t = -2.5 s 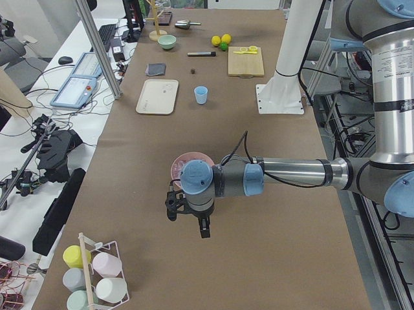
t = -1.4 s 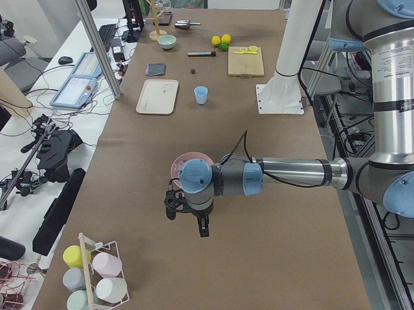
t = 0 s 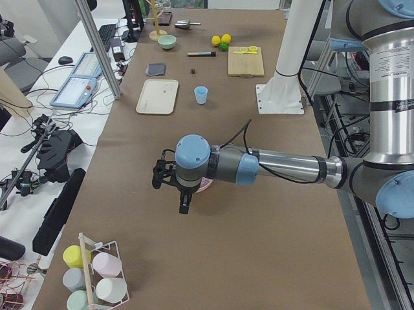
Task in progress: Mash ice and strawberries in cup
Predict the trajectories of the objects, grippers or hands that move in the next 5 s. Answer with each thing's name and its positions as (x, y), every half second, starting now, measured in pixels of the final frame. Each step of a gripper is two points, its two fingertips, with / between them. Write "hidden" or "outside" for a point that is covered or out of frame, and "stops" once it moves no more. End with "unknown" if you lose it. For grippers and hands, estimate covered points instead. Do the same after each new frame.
robot's left gripper: (184, 209)/(189, 185) (172, 184)/(180, 163) (178, 175)/(184, 156) (185, 174)/(190, 157) (193, 180)/(197, 163) (194, 183)/(197, 166) stops

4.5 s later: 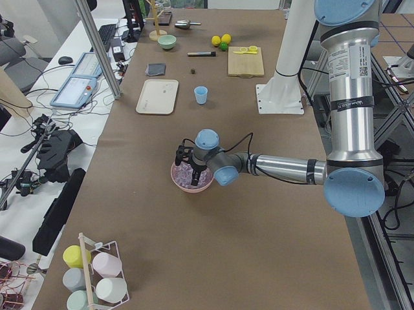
clear ice cube: (193, 185) (194, 182) (194, 178) (195, 175) (188, 157) (181, 139) (179, 121) (186, 105) (192, 89) (196, 81) (197, 82)
robot's left gripper: (193, 183)/(197, 168) (193, 182)/(196, 169) (194, 178)/(195, 172) (194, 173)/(195, 169) (194, 167)/(195, 163) (186, 147)/(187, 143) (179, 121)/(179, 116) (179, 100)/(178, 96) (189, 90)/(189, 86) (198, 81)/(197, 78) (198, 86)/(197, 83)

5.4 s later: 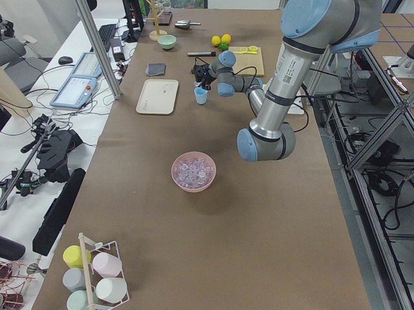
robot's left gripper: (199, 87)/(199, 83) (201, 90)/(198, 79) (202, 93)/(200, 78) (202, 106)/(203, 92) (192, 135)/(198, 121) (193, 163)/(201, 149) (196, 176)/(203, 161) (197, 178)/(202, 167) (197, 179)/(201, 170) (198, 178)/(201, 170) (199, 174)/(200, 171)

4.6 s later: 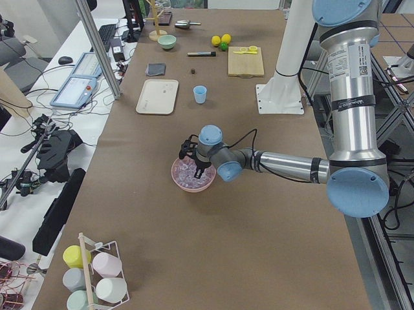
clear ice cube: (197, 178) (195, 173) (194, 169) (191, 155) (188, 139) (188, 122) (196, 103) (199, 89) hidden hidden hidden
robot's left gripper: (198, 177)/(201, 170) (199, 174)/(200, 170) (198, 168)/(200, 164) (192, 159)/(193, 155) (185, 140)/(187, 136) (187, 121)/(187, 117) (194, 100)/(194, 97) (199, 86)/(199, 83) (199, 85)/(199, 82) (200, 89)/(199, 78) (203, 95)/(203, 81)

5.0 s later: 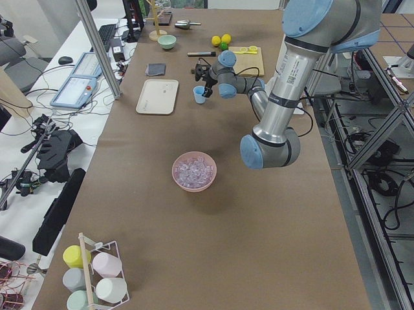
robot's left gripper: (203, 96)/(203, 82) (201, 101)/(203, 88) (193, 130)/(199, 117) (190, 172)/(198, 158) (189, 223)/(200, 201) (201, 239)/(209, 214) (205, 242)/(213, 218) (205, 242)/(212, 217) (206, 242)/(213, 218) (208, 244)/(215, 219) (210, 245)/(216, 220)
robot's right gripper: outside (210, 0)/outside (203, 12)/(204, 9) (201, 35)/(204, 29) (199, 47)/(201, 41) (198, 59)/(199, 53) (195, 68)/(196, 61) (194, 72)/(196, 65) (193, 74)/(195, 68) (193, 75)/(194, 70) (192, 74)/(193, 71)

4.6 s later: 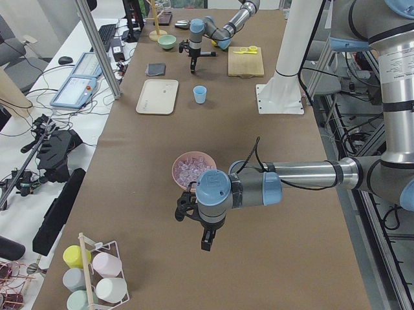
dark red strawberry: (193, 71) (193, 74) (193, 77) (193, 81) (197, 83) (200, 85) (202, 87) hidden hidden hidden hidden
robot's left gripper: (208, 244)/(216, 219) (210, 245)/(217, 220) (212, 246)/(219, 221) (215, 247)/(221, 222) (217, 248)/(223, 223) (218, 249)/(224, 223) (219, 249)/(225, 224) (219, 249)/(225, 224) (219, 249)/(225, 224) (219, 250)/(225, 225) (221, 252)/(228, 227)
robot's right gripper: (193, 75)/(194, 71) (191, 74)/(192, 71) (191, 77)/(191, 76) (194, 83)/(193, 82) (196, 86)/(195, 84) (200, 88)/(199, 86) (201, 86)/(200, 82) (198, 76)/(199, 70) (193, 59)/(193, 50) (193, 53)/(191, 45) (192, 55)/(192, 47)

